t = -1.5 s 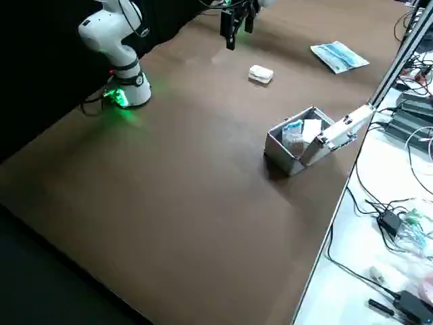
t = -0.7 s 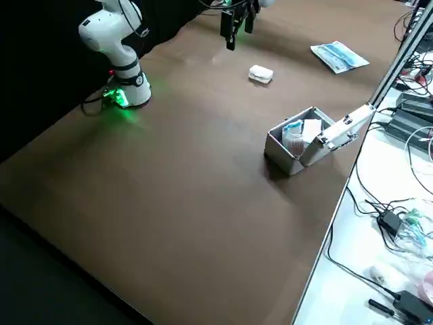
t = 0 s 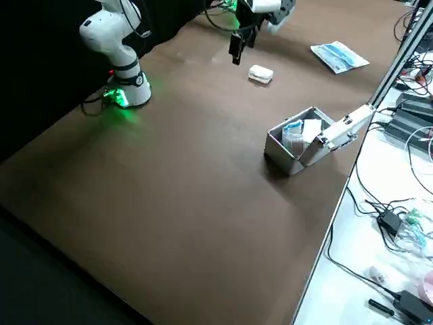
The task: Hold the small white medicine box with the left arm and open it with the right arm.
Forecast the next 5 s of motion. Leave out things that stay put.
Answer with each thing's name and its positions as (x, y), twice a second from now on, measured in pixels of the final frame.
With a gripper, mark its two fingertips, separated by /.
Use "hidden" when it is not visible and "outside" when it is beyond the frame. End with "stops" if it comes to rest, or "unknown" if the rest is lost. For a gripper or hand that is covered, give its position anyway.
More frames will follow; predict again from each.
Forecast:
left gripper: (236, 64)/(251, 47) (238, 73)/(254, 56) (241, 83)/(256, 65) (245, 83)/(260, 66) (250, 82)/(263, 66) (251, 83)/(264, 67) stops
right gripper: outside outside outside outside (333, 12)/(346, 24) (321, 18)/(334, 31) (307, 25)/(319, 39) (294, 33)/(306, 47) (285, 45)/(296, 57) (277, 54)/(287, 66) (272, 61)/(281, 72)

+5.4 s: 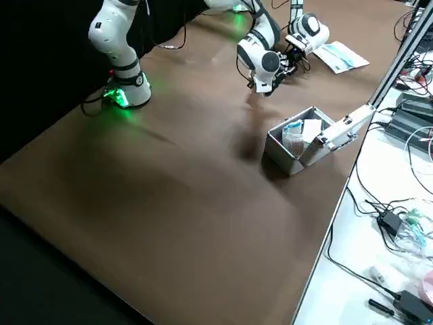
left gripper: (254, 83)/(265, 70) (254, 82)/(265, 70) (255, 80)/(265, 69) (256, 77)/(266, 66) (258, 73)/(267, 63) (259, 71)/(268, 61) stops
right gripper: (268, 66)/(276, 77) (267, 68)/(274, 77) (266, 69)/(273, 78) (266, 70)/(272, 78) (266, 71)/(271, 79) (267, 71)/(271, 80) (267, 71)/(272, 79) (267, 70)/(272, 78) (272, 67)/(280, 76) (278, 64)/(288, 75) (285, 60)/(297, 71)

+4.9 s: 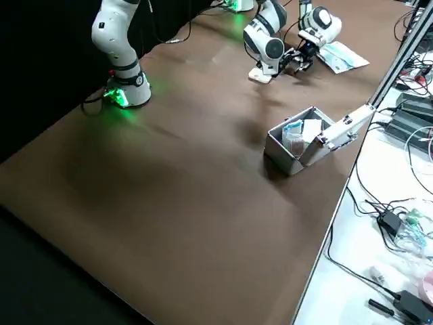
left gripper: (260, 68)/(269, 59) (260, 68)/(269, 59) (260, 69)/(269, 59) (259, 70)/(269, 59) (261, 67)/(271, 56) (268, 60)/(280, 48) (276, 54)/(289, 40) (280, 48)/(293, 33) (277, 44)/(290, 28) (272, 40)/(285, 24) (261, 40)/(275, 23)
right gripper: (281, 62)/(294, 73) (294, 54)/(307, 64) (306, 46)/(319, 55) (319, 38)/(333, 45) (334, 26)/(348, 31) (338, 21)/(353, 26) (342, 16)/(358, 22) (345, 11)/(361, 16) (346, 8)/(360, 9) (346, 5)/(360, 4) outside

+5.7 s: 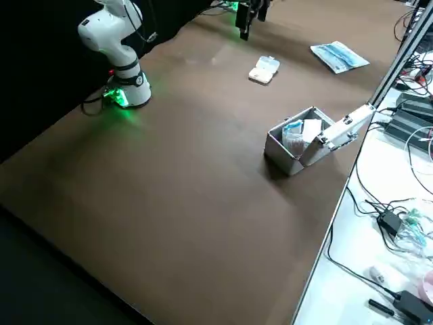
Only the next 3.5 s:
left gripper: (244, 39)/(261, 20) (236, 36)/(253, 19) (228, 34)/(245, 18) (228, 33)/(244, 18) (229, 34)/(245, 18) (232, 33)/(248, 17) stops

